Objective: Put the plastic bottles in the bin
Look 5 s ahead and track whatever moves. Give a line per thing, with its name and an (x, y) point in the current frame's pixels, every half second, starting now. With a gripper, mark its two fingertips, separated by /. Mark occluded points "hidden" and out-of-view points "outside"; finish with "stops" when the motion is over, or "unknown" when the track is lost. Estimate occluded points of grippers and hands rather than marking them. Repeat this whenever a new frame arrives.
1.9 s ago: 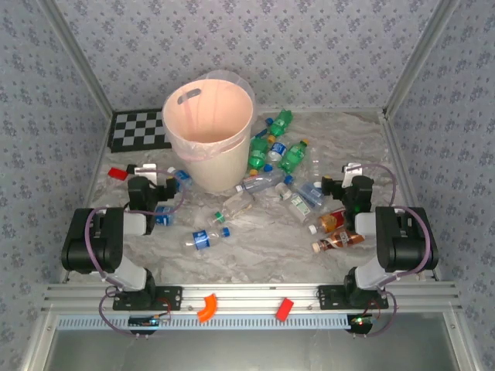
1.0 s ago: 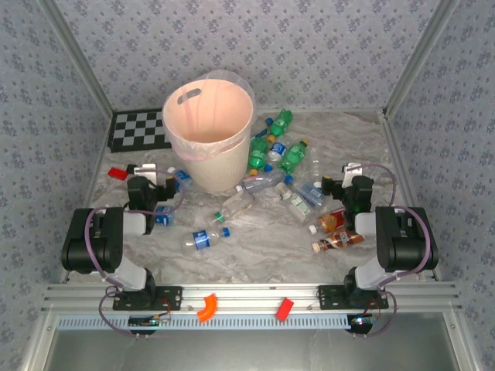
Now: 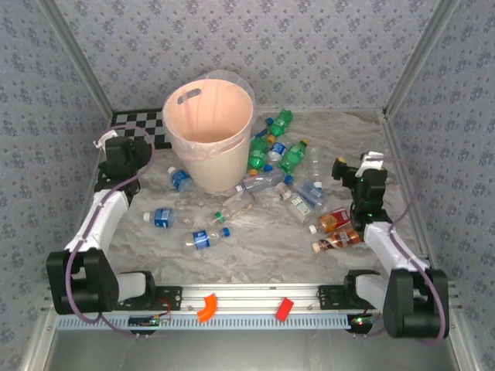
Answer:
blue-label bottle with white cap: (169, 218) (168, 219) (168, 220) (168, 220) (168, 220) (158, 215) (141, 164) (147, 112) (173, 123) (199, 135) (217, 143)
robot's left gripper: (112, 161)/(136, 144) (129, 200)/(142, 176) (154, 229)/(163, 207) (163, 228)/(171, 207) (166, 226)/(173, 209) (157, 222)/(163, 206) (136, 180)/(145, 164) (136, 112)/(153, 103) (179, 89)/(198, 88) (186, 92)/(208, 93) (178, 99)/(209, 100)
robot's right gripper: (344, 158)/(373, 164) (333, 150)/(356, 160) (303, 158)/(327, 158) (293, 162)/(319, 159) (293, 164)/(318, 160) (288, 166)/(314, 161) (274, 173)/(299, 163) (256, 183)/(281, 167) (252, 192)/(277, 172) (254, 191)/(281, 171) (255, 190)/(282, 171)

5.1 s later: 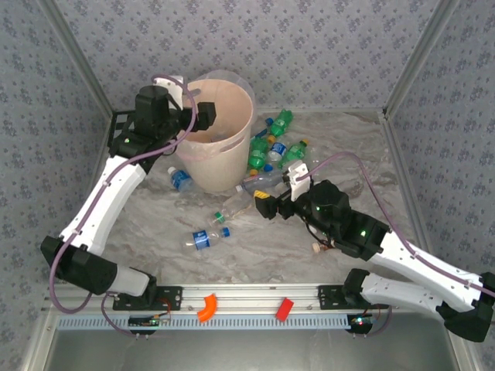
brown drink bottle: (340, 240) (340, 240) (340, 240) (340, 240) (340, 240) (342, 240) (344, 239) (346, 231) (341, 183) (282, 116) (222, 85)
robot's left gripper: (177, 103)/(208, 102) (182, 132)/(210, 130) (189, 179)/(214, 177) (192, 189)/(217, 188) (189, 189)/(215, 189) (189, 189)/(215, 189) (190, 189)/(216, 189) (188, 187)/(214, 186) (182, 185)/(209, 184) (174, 183)/(202, 182) (163, 188)/(191, 186)
robot's right gripper: (256, 189)/(284, 171) (266, 188)/(293, 176) (296, 203)/(325, 203) (334, 222)/(355, 237) (337, 235)/(352, 252) (335, 233)/(347, 251) (338, 237)/(347, 251) (341, 221)/(350, 235) (340, 171)/(351, 181) (265, 106)/(282, 106) (208, 83)/(225, 78)

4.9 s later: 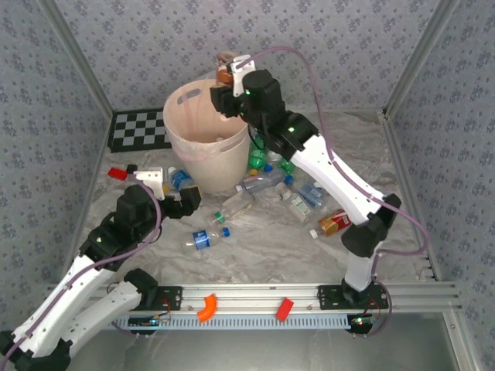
brown drink bottle: (226, 83) (207, 93) hidden hidden hidden hidden hidden hidden hidden hidden hidden
blue-label bottle with blue cap: (205, 239) (205, 239) (205, 239) (205, 239) (205, 239) (206, 239) (206, 239) (207, 239) (210, 239) (210, 223) (210, 203)
robot's left gripper: (165, 186)/(193, 185) (157, 190)/(186, 188) (158, 191)/(187, 188) (166, 197)/(195, 193) (181, 213)/(210, 213) (189, 226)/(217, 230) (187, 229)/(214, 239) (192, 229)/(217, 239) (201, 235)/(216, 241) (206, 228)/(220, 234) (210, 195)/(226, 201)
robot's right gripper: (216, 85)/(233, 80) (197, 95)/(215, 87) (194, 108)/(224, 93) (232, 128)/(263, 115) (271, 148)/(302, 144) (284, 146)/(314, 145) (285, 147)/(315, 146) (284, 148)/(313, 147) (284, 149)/(313, 147) (283, 150)/(312, 148) (282, 158)/(310, 154)

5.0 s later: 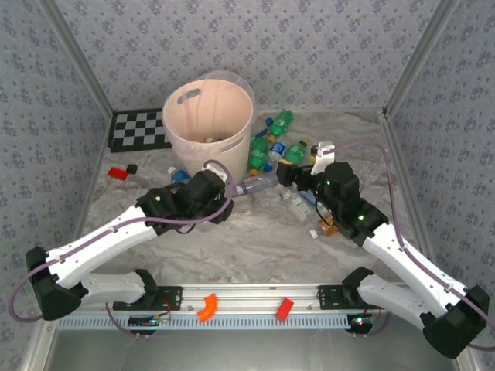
blue-label bottle with blue cap: (210, 203) (209, 150) (205, 114) (204, 112) (209, 131) hidden hidden hidden hidden hidden hidden
robot's left gripper: (210, 194)/(226, 200) (204, 138)/(222, 143) (198, 98)/(216, 101) (194, 95)/(215, 97) (183, 97)/(215, 98) (155, 134)/(186, 127) (136, 185)/(158, 168) (158, 195)/(172, 174) (170, 193)/(180, 173) (177, 194)/(185, 174) (179, 194)/(186, 175)
robot's right gripper: (281, 158)/(310, 154) (265, 172)/(292, 161) (258, 181)/(284, 168) (257, 184)/(285, 170) (255, 186)/(282, 171) (249, 187)/(276, 171) stops

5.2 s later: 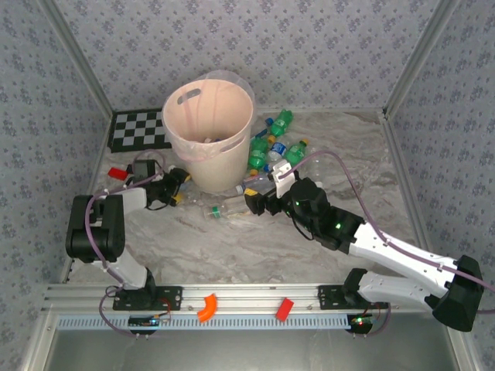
blue-label bottle with white cap: (186, 185) (174, 177) (152, 150) (151, 122) (183, 104) (206, 124) (225, 139) stops
robot's left gripper: (181, 191)/(187, 176) (169, 186)/(176, 172) (146, 161)/(155, 147) (142, 129)/(151, 115) (178, 106)/(189, 93) (203, 108)/(218, 95) (196, 111)/(217, 94) (182, 128)/(207, 116) (152, 149)/(180, 140) (132, 156)/(162, 146) (132, 156)/(162, 147)
robot's right gripper: (247, 188)/(274, 171) (248, 188)/(274, 172) (246, 188)/(273, 172) (246, 189)/(272, 172) (255, 188)/(283, 174) (258, 188)/(286, 175) (257, 189)/(285, 175) (242, 200)/(267, 182) (226, 217)/(240, 191) stops

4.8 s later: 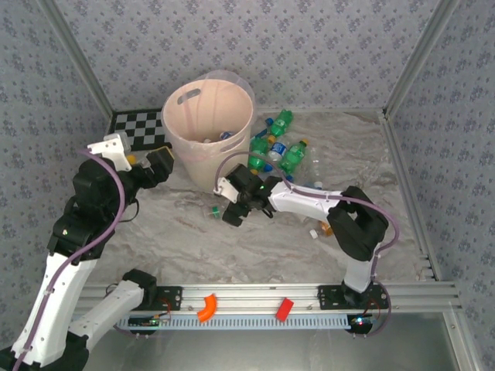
clear bottle with green band: (230, 207) (229, 208) (227, 212) (226, 210) (225, 208) (233, 192) (238, 150) (225, 113) (215, 110) (211, 148) (210, 148)
robot's left gripper: (132, 156)/(162, 147) (133, 156)/(163, 147) (134, 156)/(164, 147) (134, 156)/(164, 147) (133, 156)/(164, 147) (132, 156)/(163, 147) (135, 156)/(166, 149) (137, 158)/(167, 152) (138, 162)/(168, 158) (140, 164)/(170, 161) (160, 163)/(186, 162)
robot's right gripper: (227, 214)/(239, 190) (225, 221)/(235, 199) (225, 224)/(235, 202) (226, 221)/(234, 203) (226, 219)/(232, 204) (231, 201)/(240, 186) (239, 165)/(253, 149) (223, 111)/(239, 98) (212, 98)/(228, 86) (213, 110)/(238, 89) (245, 131)/(274, 112)

